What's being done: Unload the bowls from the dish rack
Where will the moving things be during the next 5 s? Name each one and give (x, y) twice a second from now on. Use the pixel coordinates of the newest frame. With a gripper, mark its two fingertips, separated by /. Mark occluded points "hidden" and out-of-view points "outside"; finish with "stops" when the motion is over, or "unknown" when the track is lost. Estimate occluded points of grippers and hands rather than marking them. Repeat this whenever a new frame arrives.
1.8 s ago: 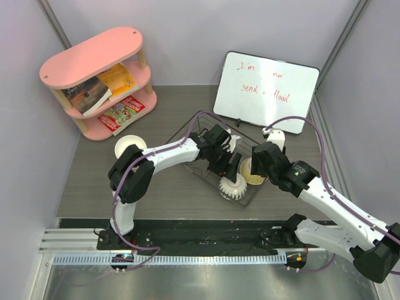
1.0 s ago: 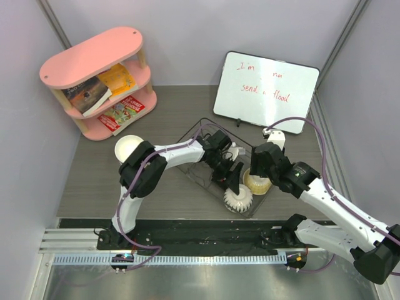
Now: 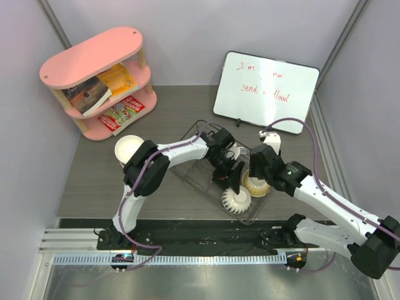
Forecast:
white bowl with dark stripes: (236, 199) (234, 194) (230, 168) (219, 157) (188, 145) hidden hidden hidden (156, 176) (158, 184) (158, 184)
yellow patterned bowl: (256, 183) (256, 183) (258, 177) (259, 173) (260, 171) stops
black wire dish rack: (224, 172) (223, 171) (223, 166) (225, 163) stops
robot's left gripper: (228, 191)/(238, 192) (227, 183)/(237, 185) (221, 161)/(232, 162) (213, 152)/(225, 154) (183, 142)/(197, 145) (134, 133)/(151, 136) (119, 138)/(135, 141) (143, 153)/(157, 161) (153, 166)/(166, 174) (152, 178)/(166, 183) (156, 179)/(167, 184)
robot's right gripper: (253, 168)/(266, 168) (258, 165)/(262, 165) (258, 153)/(261, 153) (252, 146)/(256, 146) (249, 139)/(254, 139) (249, 131)/(255, 131) (246, 135)/(253, 135) (246, 138)/(254, 139) (246, 138)/(254, 139) (247, 140)/(254, 141) (249, 141)/(256, 141)

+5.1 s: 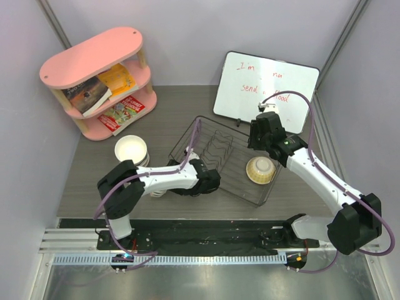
white bowl with dark stripes: (158, 184) hidden hidden (166, 189) (164, 188) (160, 186) stops
robot's left gripper: (156, 180)/(168, 185) (159, 182)/(168, 189) (161, 187)/(169, 194) (163, 192)/(175, 201) (161, 196)/(173, 204) (152, 193)/(166, 200) (149, 192)/(163, 197) (161, 182)/(178, 187) (217, 165)/(233, 173) (231, 155)/(246, 158) (238, 163)/(252, 165)
robot's right gripper: (249, 140)/(257, 141) (249, 140)/(257, 141) (249, 141)/(256, 142) (249, 142)/(256, 142) (249, 142)/(256, 142) (249, 144)/(256, 144) (249, 149)/(257, 149) (249, 151)/(259, 151) (253, 148)/(268, 150) (262, 149)/(278, 153) (267, 151)/(283, 156)

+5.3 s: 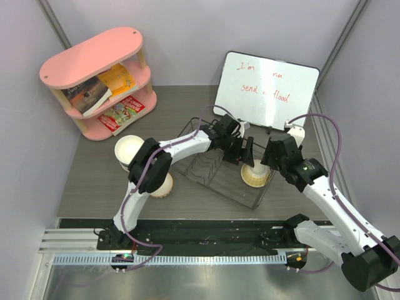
yellow patterned bowl: (256, 173) (256, 173) (258, 174) (256, 170) (253, 163) (230, 157) (178, 157) (146, 161) (150, 169) (154, 175) (156, 180)
robot's left gripper: (240, 165)/(254, 166) (242, 171)/(256, 170) (249, 170)/(258, 169) (249, 169)/(259, 167) (249, 159)/(259, 157) (226, 149)/(239, 151) (165, 140)/(182, 144) (130, 156)/(148, 161) (150, 162)/(166, 166) (144, 169)/(160, 172) (147, 171)/(161, 175)
robot's right gripper: (266, 156)/(282, 161) (265, 160)/(280, 164) (264, 161)/(279, 165) (264, 162)/(279, 166) (263, 154)/(279, 159) (265, 140)/(281, 146) (263, 146)/(279, 151) (258, 148)/(273, 153) stops

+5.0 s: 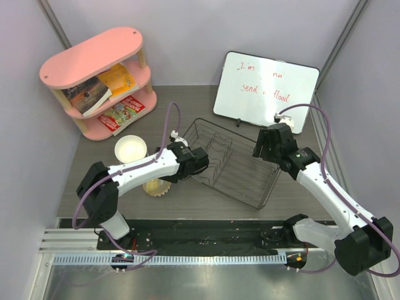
black wire dish rack: (226, 163) (226, 163) (226, 163) (226, 163) (226, 163) (226, 163) (226, 163) (226, 163) (222, 160) (219, 159) (219, 151)
robot's left gripper: (147, 171)/(161, 175) (151, 172)/(164, 177) (153, 173)/(169, 180) (154, 175)/(171, 182) (158, 181)/(174, 189) (159, 173)/(178, 177) (158, 166)/(178, 172) (167, 139)/(185, 142) (171, 143)/(182, 144) (171, 147)/(177, 148) (169, 150)/(174, 149)
robot's right gripper: (256, 150)/(271, 153) (257, 150)/(272, 154) (257, 150)/(272, 153) (258, 150)/(273, 153) (258, 150)/(273, 154) (258, 150)/(273, 154) (265, 156)/(269, 156) (274, 144)/(276, 145) (274, 153)/(276, 154) (269, 159)/(271, 160) (264, 153)/(266, 154)

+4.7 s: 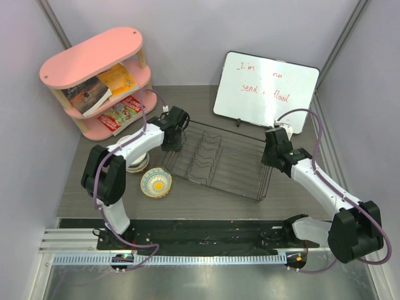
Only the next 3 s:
black wire dish rack: (219, 159) (218, 147) (214, 139) stops
robot's left gripper: (170, 150)/(175, 150) (169, 147)/(173, 146) (161, 147)/(166, 146) (153, 145)/(166, 145) (152, 143)/(166, 143) (152, 116)/(170, 112) (139, 134)/(157, 128)
robot's right gripper: (266, 159)/(268, 160) (263, 148)/(265, 149) (259, 147)/(261, 147) (256, 150)/(257, 150) (255, 153)/(257, 153) (254, 121)/(266, 124) (259, 129)/(273, 133)

